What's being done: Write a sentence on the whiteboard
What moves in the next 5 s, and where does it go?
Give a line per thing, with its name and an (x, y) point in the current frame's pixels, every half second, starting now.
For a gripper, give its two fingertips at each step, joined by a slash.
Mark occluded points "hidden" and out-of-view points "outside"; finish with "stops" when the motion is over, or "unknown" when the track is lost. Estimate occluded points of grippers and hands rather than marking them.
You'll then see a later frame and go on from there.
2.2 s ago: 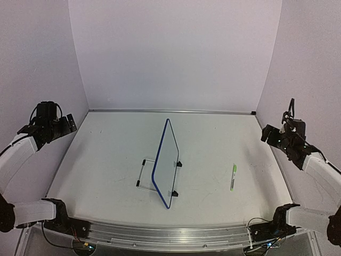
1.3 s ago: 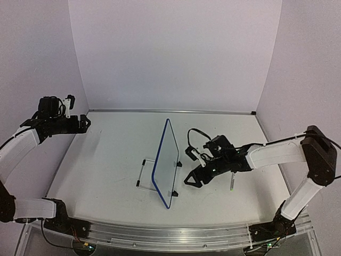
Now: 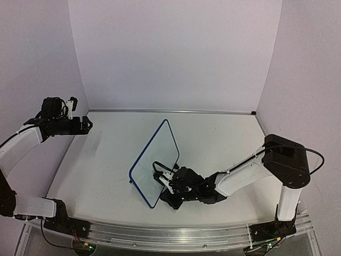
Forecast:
blue-framed whiteboard: (155, 163) (163, 161) (171, 158) (178, 152) (184, 146) stops
white marker pen: hidden hidden hidden (233, 178) (233, 178) (233, 178) hidden (233, 178) (234, 177) (236, 174) (238, 171)
left gripper: (93, 125)/(91, 124) (93, 125)/(91, 124) (93, 125)/(92, 124) (93, 126)/(92, 124) (93, 126)/(92, 125) (94, 127)/(92, 126) (95, 127)/(93, 126) (95, 129)/(94, 128) (98, 132)/(97, 131) (103, 134)/(102, 132) (108, 136)/(107, 133)
right gripper: (160, 199)/(161, 196) (153, 205)/(153, 197) (143, 209)/(144, 198) (133, 194)/(138, 186) (137, 181)/(143, 174) (151, 180)/(154, 174) (189, 178)/(188, 175) (225, 176)/(227, 174) (232, 178)/(236, 178) (234, 175)/(238, 175) (236, 172)/(239, 172)

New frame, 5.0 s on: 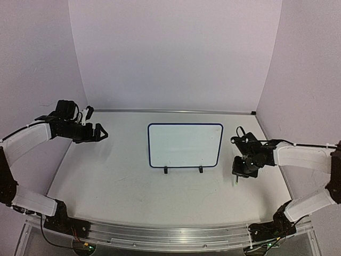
white marker pen: (238, 171) (225, 155) (200, 149) (164, 159) (163, 160) (160, 148) (156, 134) (155, 127) (159, 130) (160, 131) (161, 133)
green marker cap: hidden hidden (194, 134) (156, 148) (153, 149) (145, 137) (138, 126) (136, 121) (140, 122) (143, 123) (144, 124)
left gripper: (108, 136)/(107, 133) (125, 143)/(125, 141) (142, 147)/(142, 144) (156, 145)/(156, 143) (158, 147)/(157, 145) (149, 135)/(148, 133) (141, 124)/(141, 121) (139, 118)/(139, 115) (143, 120)/(143, 117) (145, 121)/(145, 118) (147, 122)/(147, 119)
right gripper: (236, 172)/(239, 172) (223, 158)/(225, 156) (199, 154)/(200, 151) (164, 164)/(166, 161) (163, 165)/(165, 161) (161, 165)/(162, 162) (157, 150)/(159, 147) (154, 137)/(156, 133) (153, 133)/(154, 129) (154, 131)/(155, 128) (155, 131)/(157, 128)

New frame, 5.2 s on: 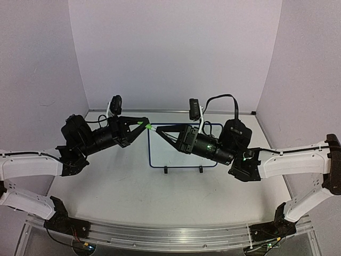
white marker pen: (161, 133) (162, 133) (166, 139) (180, 146) (186, 154) (185, 159) (185, 160) (186, 158) (184, 151) stops
green marker cap: (145, 125) (145, 125) (148, 131) (136, 145) (135, 167) (139, 180) (144, 182) (149, 179) stops
left gripper: (148, 122)/(148, 119) (149, 123)/(148, 120) (151, 128)/(151, 125) (139, 143)/(139, 141) (138, 167)/(138, 164) (142, 180)/(142, 177) (145, 180)/(145, 177) (147, 170)/(147, 168) (148, 145)/(148, 142) (150, 136)/(150, 133) (151, 137)/(151, 134)
right gripper: (156, 131)/(158, 127) (158, 132)/(159, 129) (162, 138)/(163, 134) (176, 146)/(178, 143) (183, 154)/(183, 151) (181, 159)/(182, 156) (180, 159)/(180, 157) (181, 157)/(181, 155) (180, 150)/(180, 147) stops

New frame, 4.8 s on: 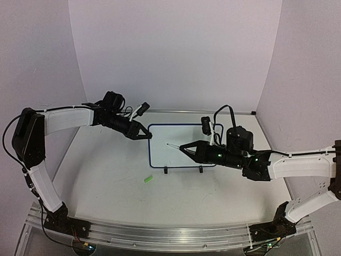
white marker pen: (183, 149) (183, 149) (180, 151) (176, 148) (173, 143) (172, 141) (172, 138) (171, 135) (170, 136) (169, 138) (172, 140)
right gripper: (179, 149)/(180, 146) (178, 149)/(179, 146) (175, 150)/(176, 148) (171, 147)/(172, 144) (168, 143)/(169, 140) (167, 141)/(168, 138) (167, 137)/(168, 134) (167, 134)/(168, 131) (166, 135)/(167, 132) (165, 137)/(166, 134) (167, 139)/(168, 136)

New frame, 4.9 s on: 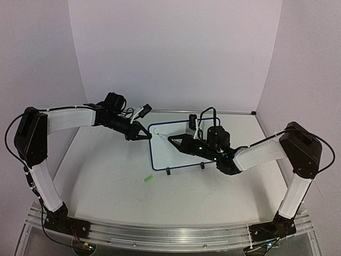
white marker pen: (172, 140) (173, 140) (172, 143) (169, 144) (174, 136) (175, 137) (174, 137) (174, 138) (177, 138) (177, 135) (175, 133)
right gripper: (167, 139)/(168, 137) (168, 139)/(169, 137) (167, 142)/(168, 139) (164, 143)/(166, 140) (169, 134)/(171, 132) (170, 136)/(172, 133) (169, 136)/(170, 134) (169, 137)/(170, 135) (172, 137)/(173, 134) (172, 134)/(173, 131) (170, 132)/(171, 129)

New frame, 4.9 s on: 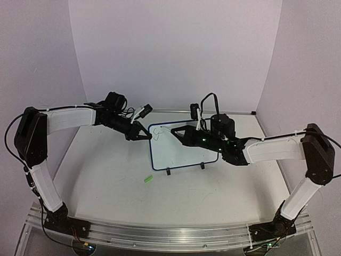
white marker pen: (175, 133) (174, 134) (175, 137) (176, 141) (177, 142) (180, 140) (181, 139) (180, 141) (183, 139) (180, 139) (180, 141)
right gripper: (170, 132)/(172, 129) (169, 133)/(170, 131) (170, 137)/(171, 134) (171, 141)/(172, 138) (173, 141)/(174, 138) (175, 139)/(176, 137) (176, 138)/(177, 135) (175, 141)/(176, 138) (178, 138)/(179, 135) (175, 138)/(176, 135) (175, 141)/(176, 138)

